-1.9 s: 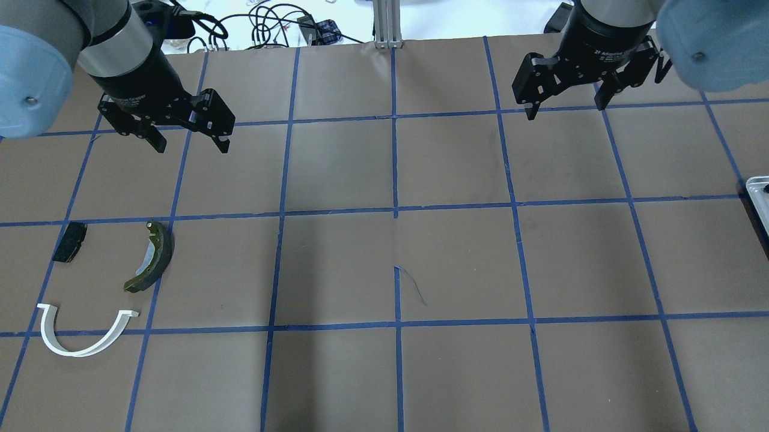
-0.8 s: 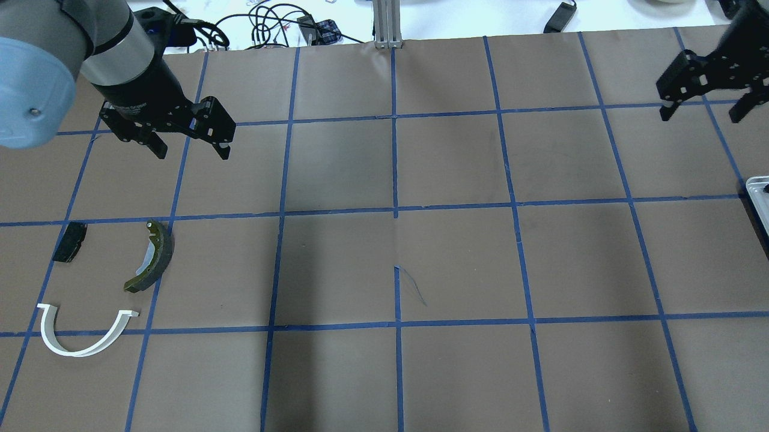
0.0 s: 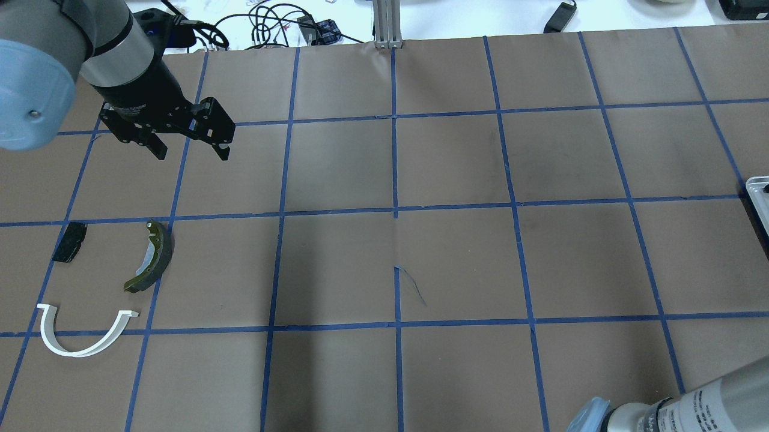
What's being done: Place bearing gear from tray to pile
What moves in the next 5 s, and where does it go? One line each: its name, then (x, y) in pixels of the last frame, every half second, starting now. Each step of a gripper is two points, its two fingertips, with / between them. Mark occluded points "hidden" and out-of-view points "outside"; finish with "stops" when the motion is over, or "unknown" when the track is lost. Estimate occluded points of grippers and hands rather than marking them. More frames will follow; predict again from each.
small black bearing gear: hidden hidden hidden hidden hidden hidden hidden (723, 130) (600, 137) (501, 170) (402, 204)
robot's right gripper: outside outside outside outside outside outside outside (746, 131)/(758, 129) (580, 130)/(592, 129) (444, 164)/(456, 164) (386, 206)/(398, 207)

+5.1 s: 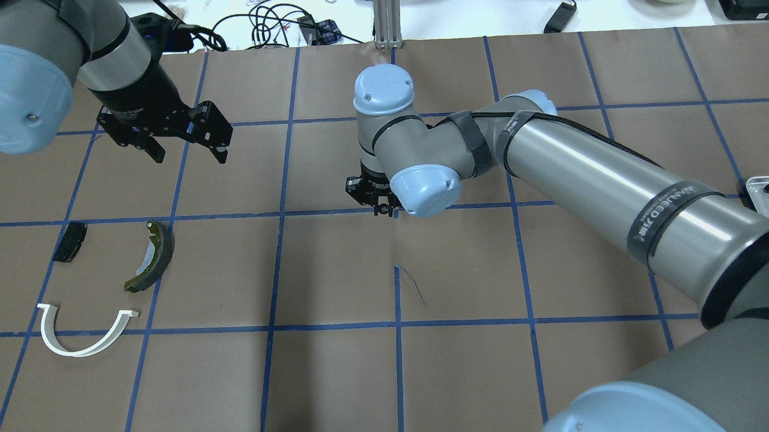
small black bearing gear: (383, 210) (377, 222) (376, 223) (376, 223) (376, 223) (376, 223) (376, 223) (376, 223) (375, 222) (355, 201) (268, 165)
robot's left gripper: (166, 159)/(223, 159) (165, 161)/(222, 161) (177, 156)/(232, 155) (250, 158)/(300, 155) (317, 185)/(362, 184) (342, 211)/(384, 211) (353, 218)/(392, 220) (363, 221)/(385, 222) (369, 224)/(382, 224) (352, 204)/(366, 204) (267, 164)/(281, 164)
robot's right gripper: (380, 212)/(392, 212) (364, 213)/(392, 214) (434, 158)/(478, 161) (565, 127)/(612, 124) (699, 118)/(751, 114) outside outside (754, 177)/outside (763, 175)/outside outside outside

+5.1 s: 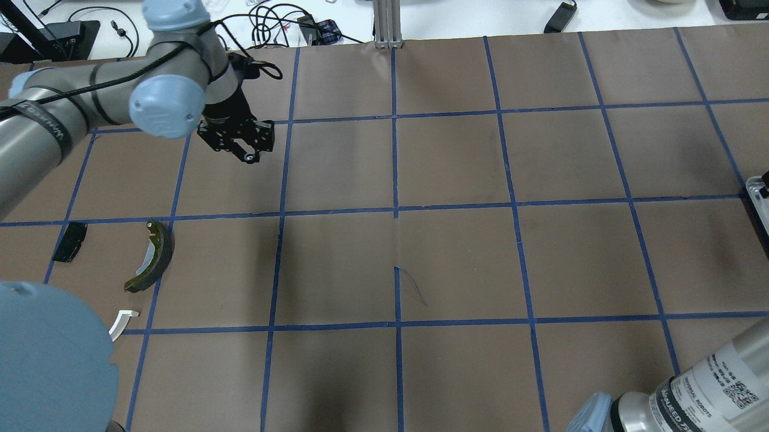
small black bearing gear: (250, 158) (188, 187) (126, 216) (101, 235) (112, 247) (120, 256) (123, 262) stops
small black bearing gear: hidden hidden hidden hidden hidden (723, 143) (603, 135) (458, 173) (388, 220) (376, 244) (376, 244)
robot's left gripper: (248, 161)/(262, 161) (154, 178)/(167, 179) (96, 219)/(109, 219) (102, 239)/(114, 239) (111, 250)/(123, 250) (116, 258)/(128, 258) (105, 256)/(131, 255) (84, 236)/(124, 235) (69, 194)/(113, 195) (106, 168)/(153, 171) (174, 165)/(220, 168)
robot's right gripper: outside (768, 192)/outside (768, 186)/outside outside outside (748, 151)/(760, 150) (601, 132)/(613, 130) (437, 174)/(448, 174) (381, 227)/(392, 228) (372, 234)/(392, 237) (425, 157)/(471, 159)

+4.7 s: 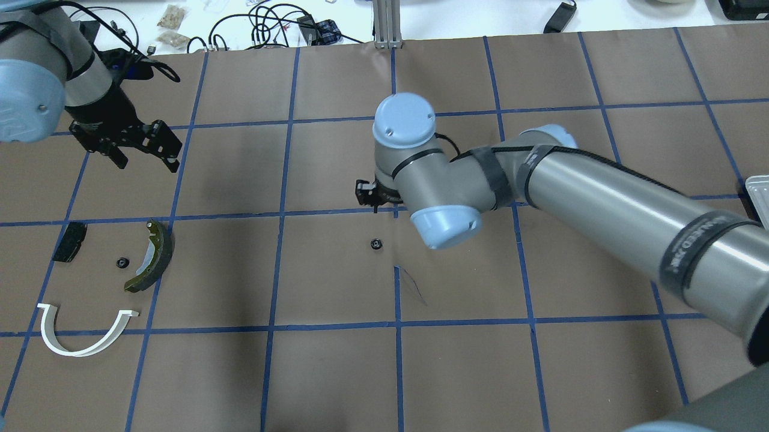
small black bearing gear: (376, 244) (376, 244) (376, 244) (376, 244) (376, 244) (376, 244) (376, 244) (363, 223) (271, 174) (152, 172) (106, 195)
robot's left gripper: (126, 166)/(173, 169) (208, 168)/(254, 171) (295, 197)/(340, 201) (340, 227)/(383, 229) (354, 237)/(395, 240) (360, 241)/(391, 243) (366, 243)/(386, 244) (362, 227)/(372, 227) (273, 171)/(284, 171) (139, 165)/(150, 165) (74, 201)/(86, 202)
robot's right gripper: (380, 212)/(409, 215) (459, 125)/(509, 126) (514, 103)/(575, 104) (528, 121)/(591, 118) (530, 118)/(591, 114) (530, 108)/(594, 105) (526, 111)/(589, 110) (526, 111)/(590, 110) stops

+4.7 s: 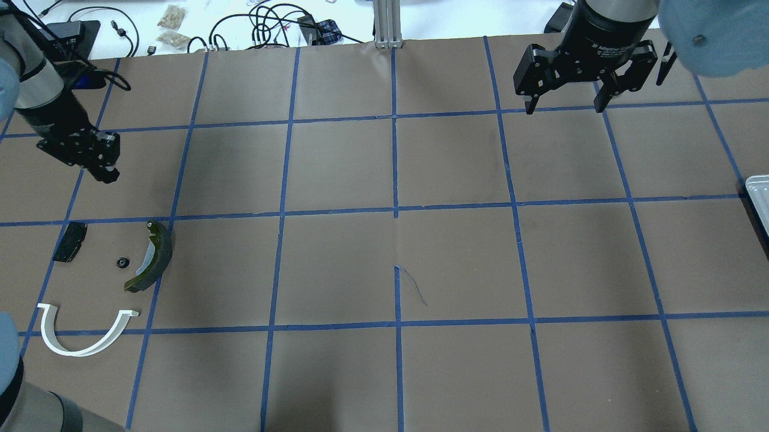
small black bearing gear: (107, 178) (105, 205) (103, 232) (100, 255) (98, 264) (103, 268) (106, 266) stops
robot's left gripper: (105, 178)/(116, 178) (75, 215)/(87, 215) (89, 242)/(100, 242) (96, 256)/(106, 256) (94, 265)/(104, 264) (98, 270)/(109, 270) (101, 267)/(111, 267) (105, 264)/(115, 263) (93, 261)/(118, 259) (79, 238)/(109, 237) (73, 179)/(120, 176)

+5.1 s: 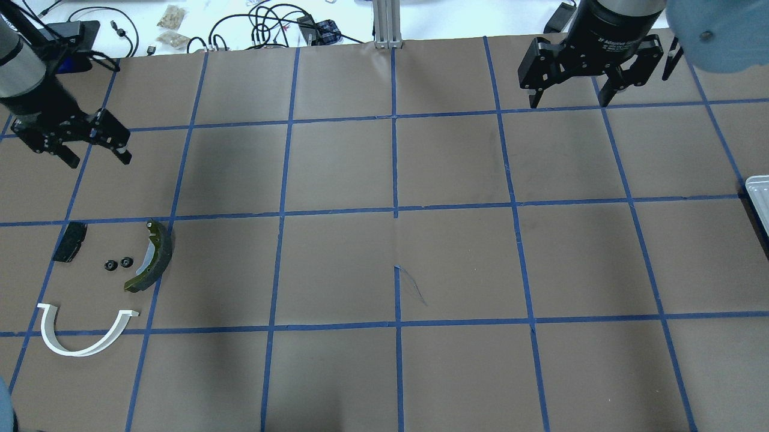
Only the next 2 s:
robot's left gripper: (79, 166)/(127, 163) (134, 128)/(187, 129) (182, 145)/(239, 144) (180, 152)/(239, 151) (160, 150)/(221, 148)

